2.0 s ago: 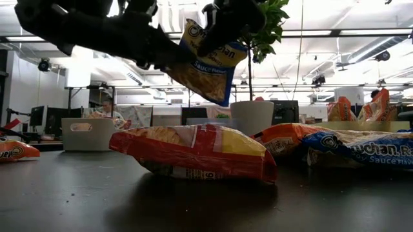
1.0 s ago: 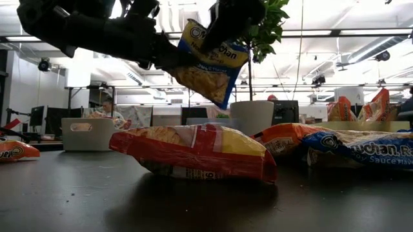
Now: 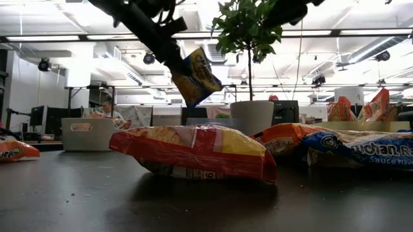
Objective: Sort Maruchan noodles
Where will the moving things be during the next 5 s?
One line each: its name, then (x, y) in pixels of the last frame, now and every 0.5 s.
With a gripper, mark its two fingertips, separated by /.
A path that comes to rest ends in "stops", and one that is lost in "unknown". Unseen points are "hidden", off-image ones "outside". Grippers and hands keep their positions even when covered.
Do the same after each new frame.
blue soy sauce ramen packet: (196, 78) (201, 100) (204, 107) (205, 118) (205, 120) (206, 122) (206, 124) stops
orange ramen packet: (294, 141) (294, 141) (294, 141) (294, 141) (294, 141) (294, 141) (294, 141) (294, 141) (294, 141) (294, 141) (283, 143)
left gripper: (190, 75)/(192, 72) (196, 95)/(199, 92) (199, 104)/(202, 101) (201, 115)/(204, 112) (203, 118)/(207, 115) (202, 107)/(205, 103) (200, 92)/(203, 88) (198, 78)/(201, 74) (208, 67)/(211, 61) (220, 57)/(223, 48) (226, 61)/(229, 50)
right gripper: (261, 27)/(265, 23) (267, 29)/(271, 24) (268, 15)/(272, 11) (267, 13)/(271, 9) (267, 13)/(270, 9) (272, 26)/(275, 20) (279, 43)/(281, 33) (286, 60)/(287, 46) (301, 86)/(300, 76) (317, 114)/(314, 109) (304, 109)/(301, 106)

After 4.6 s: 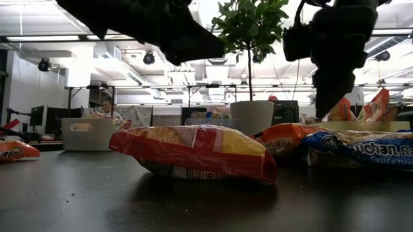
orange ramen packet: (294, 141) (280, 143) (267, 145) (253, 146) (253, 146) (253, 146) (250, 146) (242, 145) (238, 144) (239, 142) (240, 140)
left gripper: (223, 55)/(226, 45) (227, 62)/(230, 51) (230, 69)/(234, 57) (234, 75)/(238, 63) (224, 97)/(229, 87) (213, 119)/(220, 111) (202, 134)/(211, 128) (189, 141)/(204, 134) (185, 137)/(201, 131) (194, 116)/(205, 112) (202, 95)/(209, 93)
right gripper: (320, 119)/(317, 115) (300, 107)/(297, 103) (280, 94)/(276, 91) (260, 82)/(256, 79) (265, 96)/(259, 90) (269, 111)/(261, 102) (269, 124)/(256, 114) (263, 135)/(241, 127) (257, 137)/(232, 130) (252, 124)/(235, 119) (246, 111)/(238, 108)

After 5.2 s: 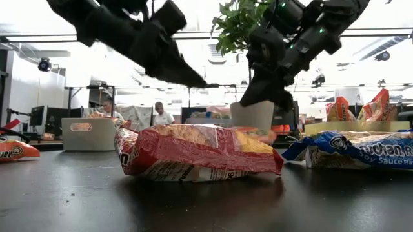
orange ramen packet: (240, 140) (243, 141) (245, 142) (246, 141) (245, 139) (240, 135) (239, 130) (238, 124) (257, 109) (301, 92) (327, 94)
left gripper: (206, 87)/(210, 85) (204, 92)/(207, 89) (201, 109)/(207, 105) (192, 137)/(204, 132) (181, 148)/(198, 144) (181, 142)/(197, 139) (180, 113)/(191, 110) (179, 84)/(184, 81) (174, 62)/(177, 59) (169, 59)/(171, 56) (170, 65)/(173, 62)
right gripper: (244, 106)/(239, 103) (262, 101)/(257, 96) (270, 106)/(261, 96) (268, 128)/(248, 114) (264, 140)/(237, 127) (253, 135)/(231, 123) (250, 126)/(233, 117) (247, 118)/(235, 111) (263, 99)/(255, 95) (302, 80)/(298, 78) (327, 81)/(323, 81)

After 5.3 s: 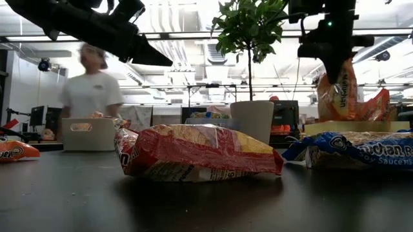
orange ramen packet: (337, 95) (330, 105) (327, 113) stops
blue soy sauce ramen packet: (359, 150) (359, 150) (359, 150) (359, 150) (359, 150) (359, 150) (359, 150) (359, 150) (354, 151) (350, 151) (350, 151)
blue soy sauce ramen packet: (405, 142) (405, 142) (405, 142) (405, 142) (405, 142) (405, 142) (405, 142) (405, 142) (325, 144) (264, 145) (259, 146)
left gripper: (170, 66)/(173, 63) (170, 66)/(173, 63) (170, 66)/(173, 63) (170, 68)/(172, 64) (172, 80)/(174, 76) (182, 58)/(185, 54) (185, 50)/(188, 45) (186, 50)/(188, 45) (186, 48)/(188, 44) (188, 58)/(190, 53) (204, 86)/(206, 83)
right gripper: (336, 83)/(332, 84) (328, 97)/(325, 98) (325, 110)/(321, 111) (325, 94)/(315, 102) (317, 77)/(308, 76) (301, 76)/(297, 73) (278, 72)/(275, 68) (370, 116)/(365, 111) (333, 112)/(328, 110) (276, 93)/(272, 90) (271, 103)/(264, 96)

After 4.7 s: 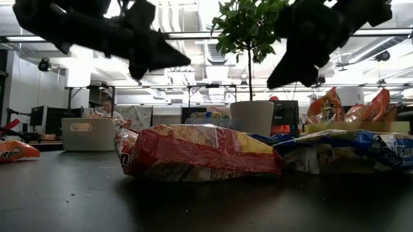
blue soy sauce ramen packet: (259, 146) (259, 146) (257, 145) (247, 142) (241, 139) (237, 133) (237, 122) (239, 101) (236, 72) (235, 59) (235, 57)
left gripper: (188, 64)/(191, 61) (214, 101)/(216, 97) (209, 140)/(212, 135) (207, 144)/(210, 140) (207, 144)/(210, 140) (206, 142)/(210, 138) (202, 119)/(206, 115) (198, 57)/(201, 53) (195, 48)/(197, 35) (201, 45)/(201, 32) (212, 48)/(211, 38)
right gripper: (271, 89)/(267, 85) (272, 113)/(263, 102) (277, 139)/(261, 122) (269, 138)/(249, 124) (255, 139)/(235, 127) (240, 137)/(223, 126) (234, 124)/(227, 119) (238, 97)/(233, 93) (239, 68)/(235, 64) (240, 54)/(237, 50) (241, 51)/(238, 46)

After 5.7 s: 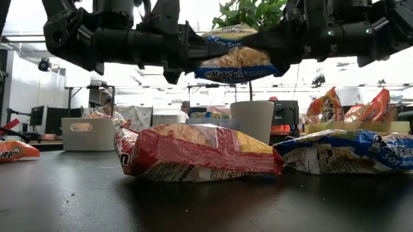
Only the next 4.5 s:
blue soy sauce ramen packet: (234, 55) (209, 68) (201, 85) (204, 99) (205, 110) (206, 119) (206, 119) (208, 123) (208, 126) (208, 127)
left gripper: (228, 51)/(226, 47) (206, 65)/(208, 60) (200, 82)/(204, 77) (201, 98)/(207, 94) (199, 111)/(210, 109) (198, 122)/(212, 121) (199, 122)/(210, 121) (211, 112)/(216, 109) (217, 103)/(219, 100) (214, 108)/(217, 106)
right gripper: (242, 46)/(239, 41) (261, 53)/(254, 42) (267, 65)/(259, 55) (267, 72)/(258, 65) (267, 75)/(258, 69) stops

